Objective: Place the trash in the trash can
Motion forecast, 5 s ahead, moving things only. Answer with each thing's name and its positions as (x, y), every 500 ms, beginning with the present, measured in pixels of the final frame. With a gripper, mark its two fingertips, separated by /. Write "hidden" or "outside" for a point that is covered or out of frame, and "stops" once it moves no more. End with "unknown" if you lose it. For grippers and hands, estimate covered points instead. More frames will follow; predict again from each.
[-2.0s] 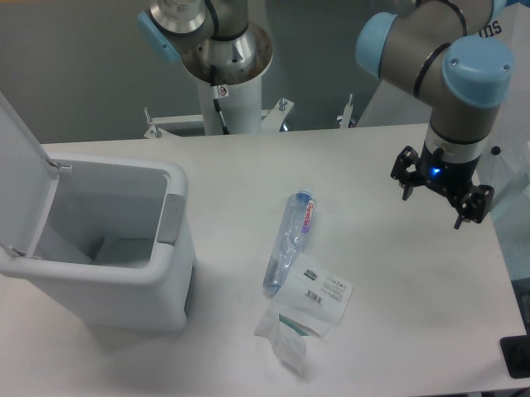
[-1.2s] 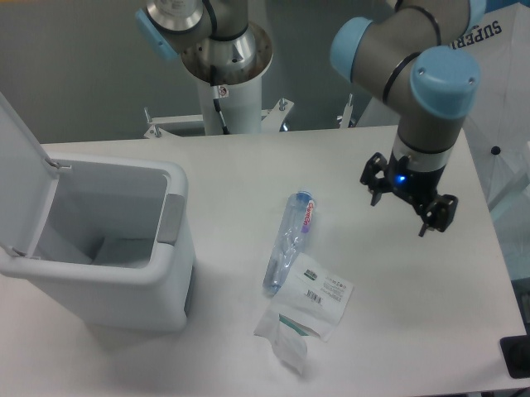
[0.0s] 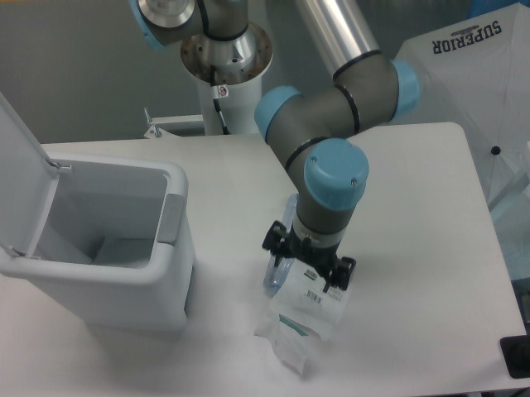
white plastic wrapper: (305, 312) (305, 312) (305, 312) (307, 315) (309, 320) (307, 326) (299, 311) (267, 298) (228, 269) (188, 228) (118, 200)
gripper: (322, 288)/(278, 264) (319, 334)/(272, 318) (316, 338)/(270, 324) (278, 340)/(276, 340) (278, 342)/(278, 342) (296, 339)/(296, 339) (283, 316)/(283, 316) (260, 303)/(260, 303) (217, 270)/(217, 270) (180, 217)/(180, 217) (93, 190)/(93, 190)

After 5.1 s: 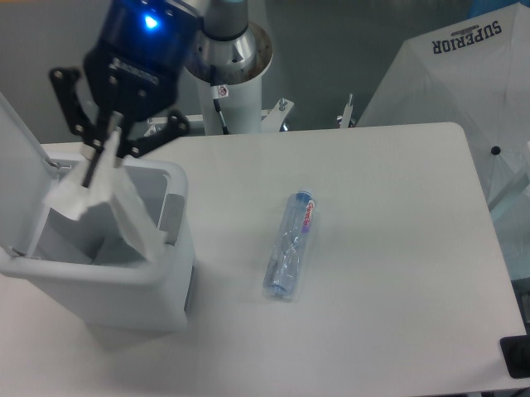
white plastic wrapper: (109, 197) (81, 184) (103, 222) (113, 247) (111, 251) stops
gripper: (83, 186)/(83, 186) (48, 162)/(48, 162) (88, 201)/(40, 182) (122, 202)/(39, 171) (241, 237)/(169, 219) (306, 272)/(246, 266) (320, 265)/(268, 260) (317, 270)/(268, 266) (309, 273)/(263, 268) (305, 277)/(261, 272) (300, 283)/(257, 276)

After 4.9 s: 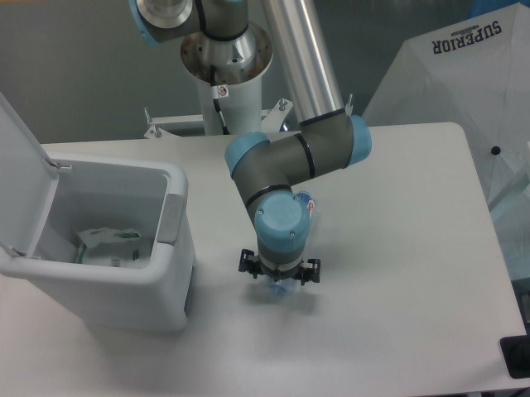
clear plastic bottle: (291, 244) (291, 244) (288, 246) (290, 261) (281, 258) (247, 242) (175, 212) (121, 202) (99, 218) (110, 236) (132, 242)
gripper: (302, 281)/(258, 275) (295, 285)/(260, 279) (292, 288)/(266, 284) (300, 301)/(270, 297) (308, 300)/(269, 296) (269, 280)/(222, 267) (187, 238)/(138, 210) (121, 232)/(74, 202) (102, 251)/(60, 222) (98, 255)/(59, 225) (114, 249)/(52, 199)

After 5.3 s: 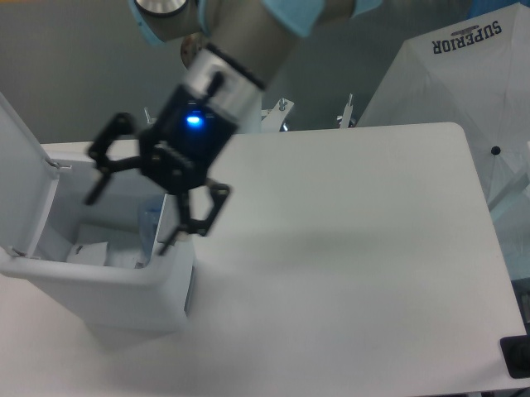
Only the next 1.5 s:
gripper: (144, 252)/(79, 204) (291, 246)/(224, 214) (365, 242)/(304, 223) (388, 241)/(334, 233)

